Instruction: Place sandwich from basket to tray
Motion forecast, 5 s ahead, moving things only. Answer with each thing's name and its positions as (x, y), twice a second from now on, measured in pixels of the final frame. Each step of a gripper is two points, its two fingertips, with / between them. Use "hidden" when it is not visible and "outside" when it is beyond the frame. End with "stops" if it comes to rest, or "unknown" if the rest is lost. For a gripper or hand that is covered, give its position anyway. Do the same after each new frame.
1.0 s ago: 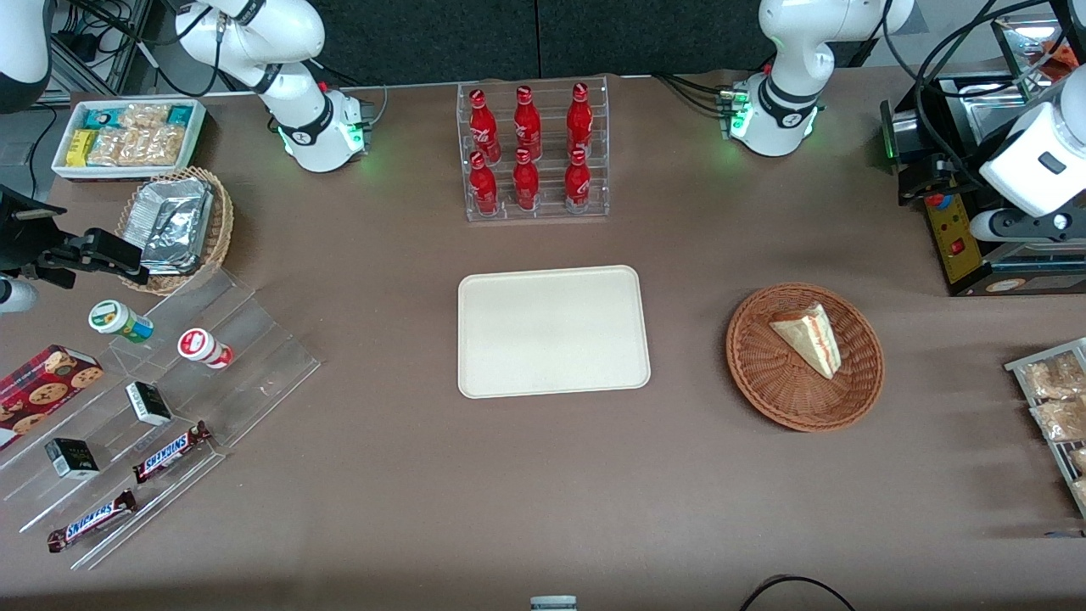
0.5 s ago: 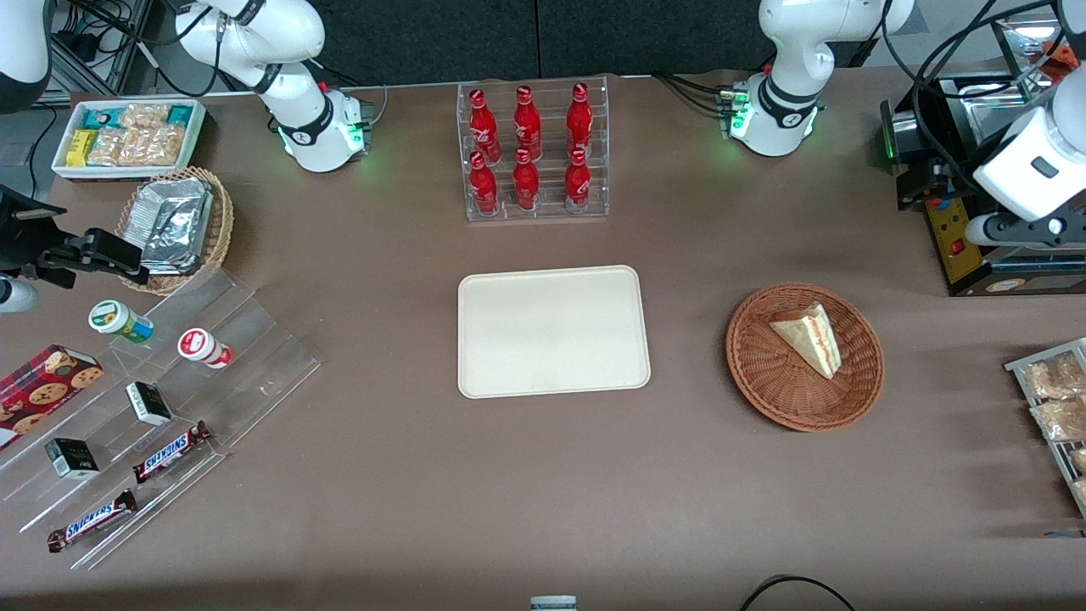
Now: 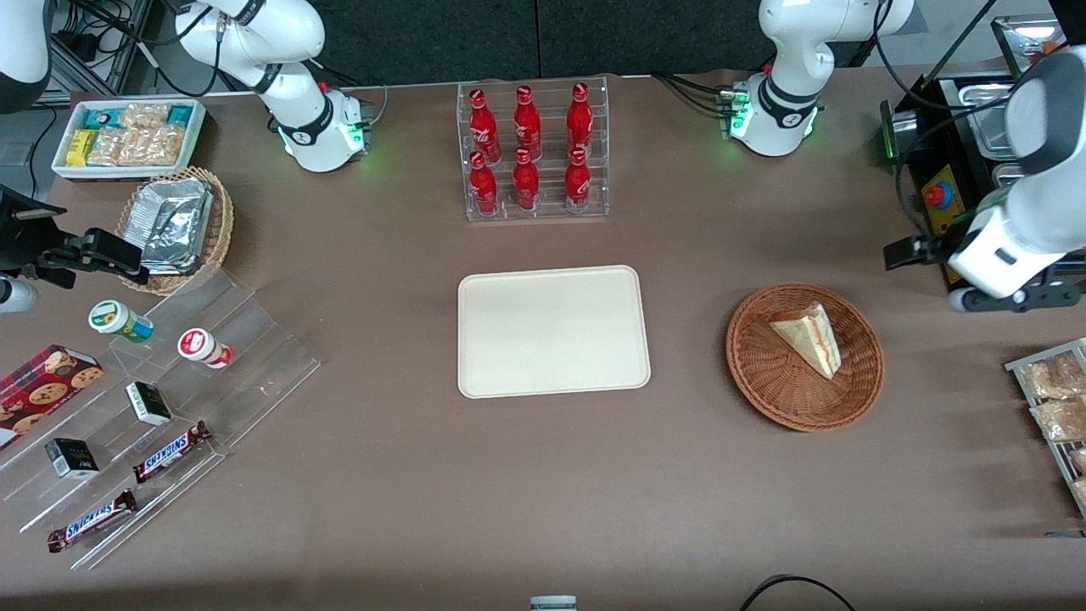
triangular sandwich: (811, 338) (811, 338) (811, 338) (811, 338) (811, 338) (811, 339) (811, 340) (812, 315) (782, 290) (680, 280) (592, 295)
gripper: (890, 265)/(952, 260) (851, 309)/(898, 288) (824, 321)/(863, 293) (800, 333)/(832, 305) (790, 338)/(821, 311) (789, 339)/(814, 316) (797, 332)/(808, 323) (824, 296)/(832, 291) (780, 271)/(789, 266) (669, 249)/(679, 246) (583, 265)/(592, 263)

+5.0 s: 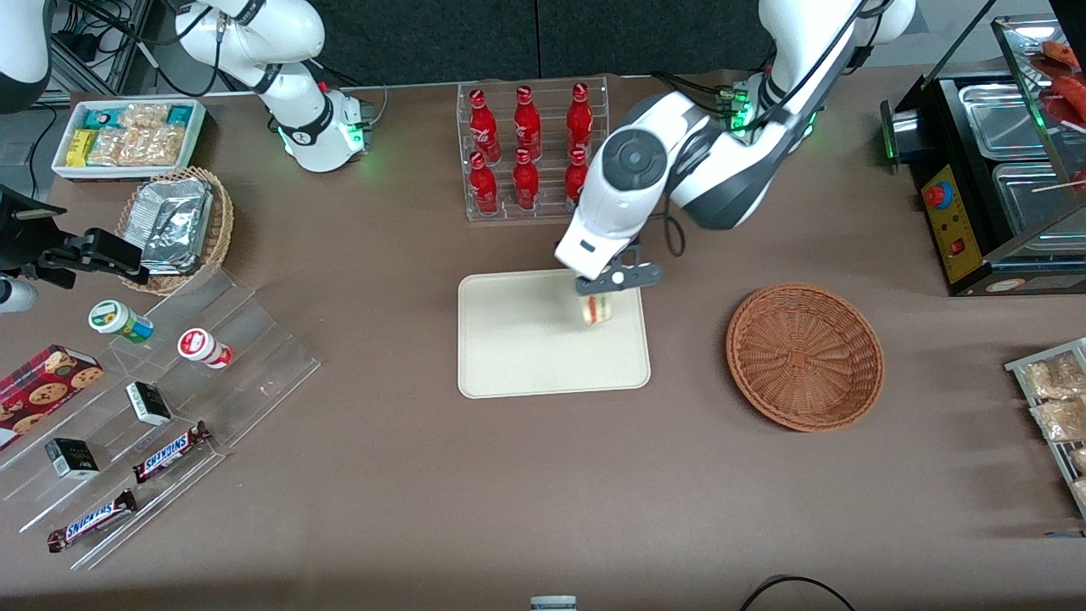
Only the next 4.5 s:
triangular sandwich: (594, 294) (562, 315) (556, 322) (551, 328) stops
gripper: (587, 263)/(596, 261) (555, 289)/(564, 288) (545, 304)/(553, 303) (545, 307)/(554, 305) (539, 307)/(558, 304) (542, 312)/(588, 300) (585, 299)/(634, 278) (635, 291)/(688, 266) (725, 255)/(788, 238) (839, 215)/(910, 209)

